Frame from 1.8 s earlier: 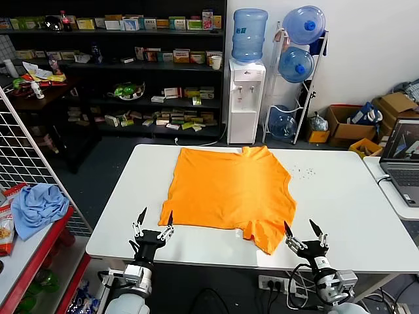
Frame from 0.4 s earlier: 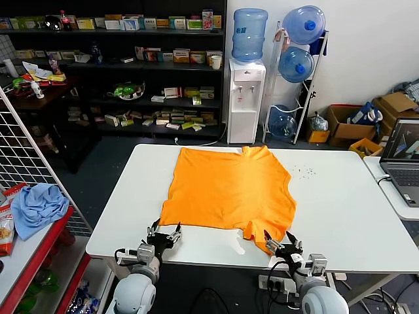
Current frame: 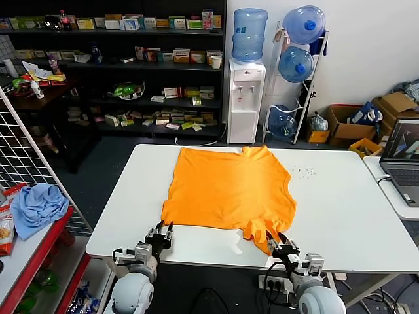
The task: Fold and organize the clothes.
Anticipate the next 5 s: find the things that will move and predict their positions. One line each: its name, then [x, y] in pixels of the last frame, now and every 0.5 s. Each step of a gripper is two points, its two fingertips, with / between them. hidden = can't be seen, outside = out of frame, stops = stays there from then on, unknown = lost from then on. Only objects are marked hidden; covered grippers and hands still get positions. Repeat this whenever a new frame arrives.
orange T-shirt: [231, 192] [228, 195] [232, 209] [232, 204] [232, 199] [232, 197] [232, 197] [232, 197] [233, 198] [234, 205] [234, 212]
robot's left gripper: [162, 221]/[171, 222] [163, 223]/[164, 224] [157, 226]/[158, 226] [161, 222]/[162, 223] [167, 210]/[169, 210] [168, 202]/[172, 203] [157, 206]/[176, 209] [155, 211]/[177, 213] [159, 216]/[168, 217] [157, 220]/[159, 220] [159, 239]/[161, 239]
robot's right gripper: [277, 234]/[267, 233] [278, 237]/[276, 237] [291, 255]/[288, 255] [293, 239]/[291, 239] [290, 213]/[288, 213] [292, 209]/[284, 209] [306, 219]/[284, 220] [308, 226]/[288, 227] [300, 233]/[294, 234] [300, 239]/[298, 239] [306, 243]/[303, 244]

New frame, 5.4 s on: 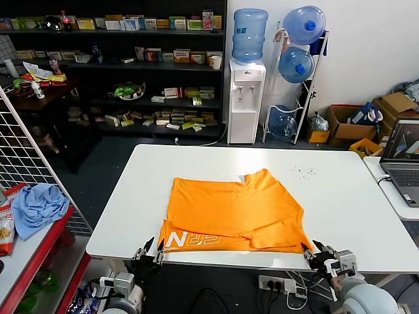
orange T-shirt: [234, 216] [234, 216] [234, 216] [234, 216] [234, 216] [233, 215] [232, 217] [230, 219] [231, 227] stops
robot's left gripper: [153, 238]/[164, 240] [149, 211]/[173, 215] [159, 185]/[181, 189] [164, 174]/[184, 177] [167, 174]/[186, 176] [173, 180]/[181, 181] [172, 182]/[173, 182] [164, 188]/[166, 188] [168, 214]/[170, 214] [160, 219]/[171, 221] [154, 227]/[176, 228]
robot's right gripper: [316, 241]/[302, 244] [322, 208]/[298, 212] [306, 182]/[284, 184] [298, 179]/[278, 180] [287, 183]/[273, 184] [279, 184]/[276, 184] [279, 180]/[278, 180] [290, 189]/[288, 190] [294, 216]/[292, 216] [299, 230]/[287, 232] [304, 236]/[280, 241]

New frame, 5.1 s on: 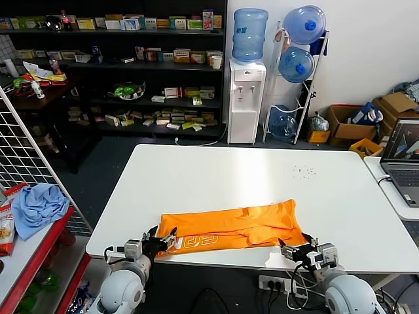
orange T-shirt: [231, 229] [230, 229] [199, 223] [182, 220] [190, 220] [203, 220] [210, 221] stops
robot's left gripper: [156, 227]/[176, 228] [165, 228]/[171, 228] [145, 217]/[147, 218] [114, 203]/[116, 203] [154, 203]/[156, 203] [204, 204]/[205, 204] [228, 207]/[235, 206] [206, 202]/[225, 199] [174, 214]/[195, 213] [171, 217]/[191, 217] [178, 216]/[189, 216]
robot's right gripper: [303, 236]/[280, 241] [303, 237]/[280, 242] [301, 234]/[277, 239] [307, 221]/[282, 226] [319, 210]/[292, 214] [324, 212]/[296, 216] [320, 214]/[294, 218] [318, 215]/[291, 219] stops

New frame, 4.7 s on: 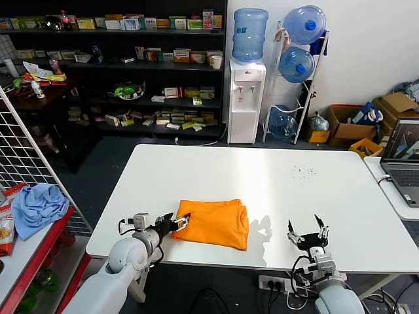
orange T-shirt: [213, 223] [209, 222] [206, 221] [157, 214] [103, 203] [78, 193] [82, 196] [108, 202] [136, 206] [175, 205] [194, 206]
robot's left gripper: [172, 215]/[191, 215] [182, 216]/[188, 216] [179, 213]/[181, 213] [134, 208]/[136, 208] [79, 190]/[81, 190] [54, 174]/[57, 175] [64, 175]/[66, 176] [112, 189]/[114, 190] [158, 198]/[160, 199] [202, 200]/[204, 200] [224, 197]/[233, 197]
robot's right gripper: [317, 217]/[291, 221] [316, 215]/[290, 219] [314, 213]/[288, 218] [300, 207]/[275, 213] [290, 202]/[265, 209] [286, 203]/[262, 210] [291, 208]/[265, 215] [297, 213]/[271, 220] [306, 218]/[280, 224] [316, 221]/[289, 226] [319, 219]/[292, 224]

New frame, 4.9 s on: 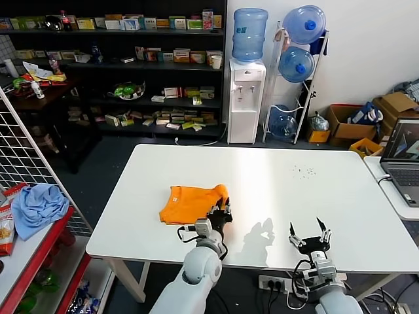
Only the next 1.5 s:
robot's left gripper: [220, 199]/[227, 198] [213, 190]/[234, 190] [164, 193]/[188, 197] [139, 195]/[163, 201]
robot's right gripper: [319, 220]/[293, 225] [313, 215]/[287, 220] [310, 204]/[284, 207] [310, 203]/[284, 206]

